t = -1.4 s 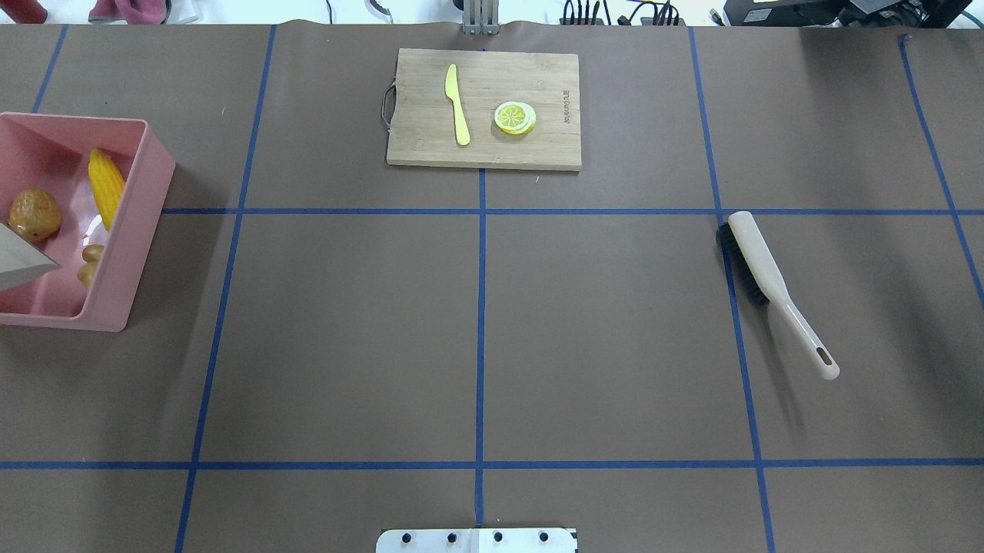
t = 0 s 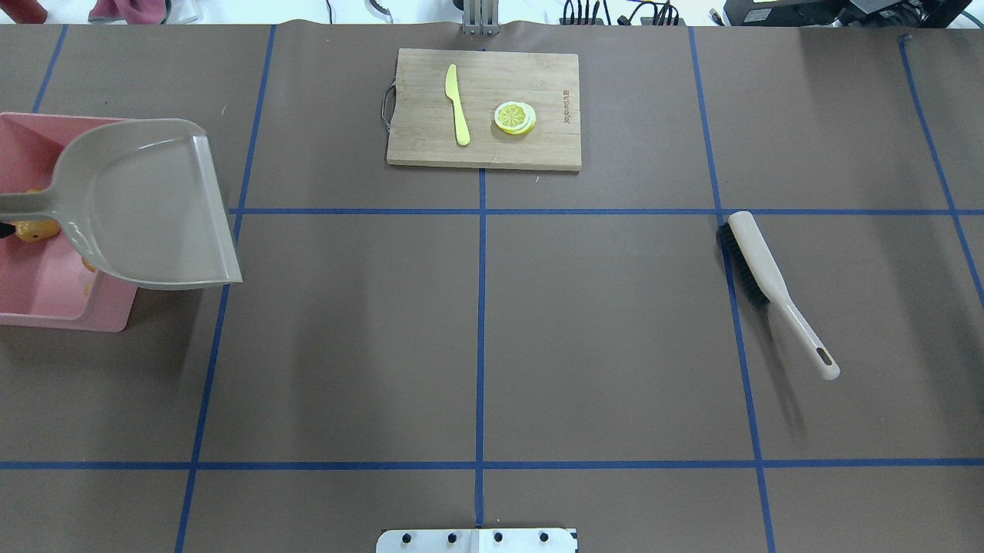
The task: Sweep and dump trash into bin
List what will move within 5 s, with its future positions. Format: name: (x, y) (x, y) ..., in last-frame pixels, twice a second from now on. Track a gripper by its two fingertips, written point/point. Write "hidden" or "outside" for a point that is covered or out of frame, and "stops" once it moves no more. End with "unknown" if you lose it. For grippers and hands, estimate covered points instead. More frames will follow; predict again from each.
white plastic dustpan: (129, 206) (248, 244) (347, 273) (381, 288) (390, 306) (395, 308) (396, 312) (395, 314) stops
robot's left gripper: (7, 205)/(10, 231) (169, 236)/(166, 261) (268, 246)/(263, 269) (304, 264)/(300, 286) (315, 282)/(311, 303) (320, 282)/(316, 304) (322, 286)/(318, 308) (321, 287)/(316, 310) (314, 278)/(305, 324) (271, 233)/(263, 295) (73, 158)/(90, 217)

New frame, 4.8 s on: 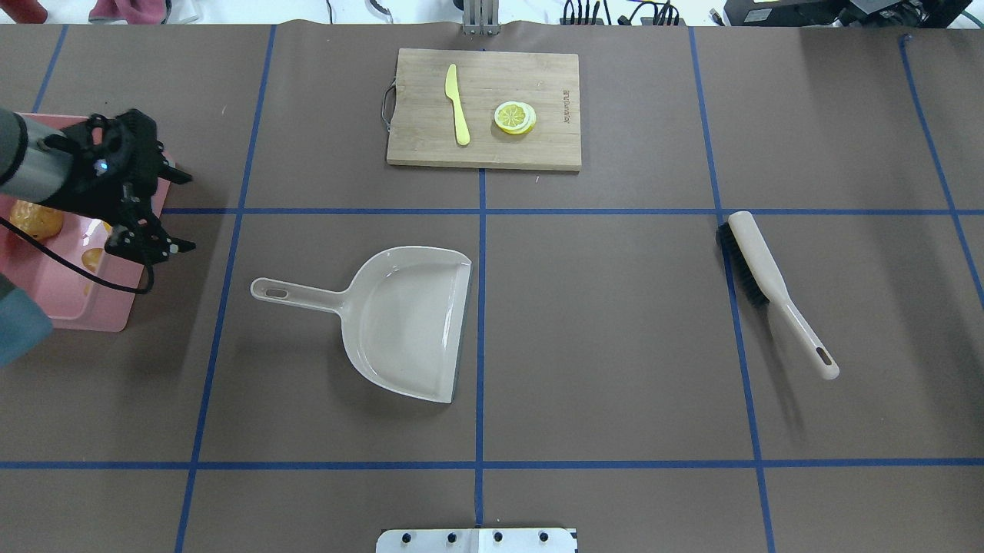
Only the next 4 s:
robot's left gripper: (187, 185)/(191, 247) outside outside outside outside outside outside outside outside

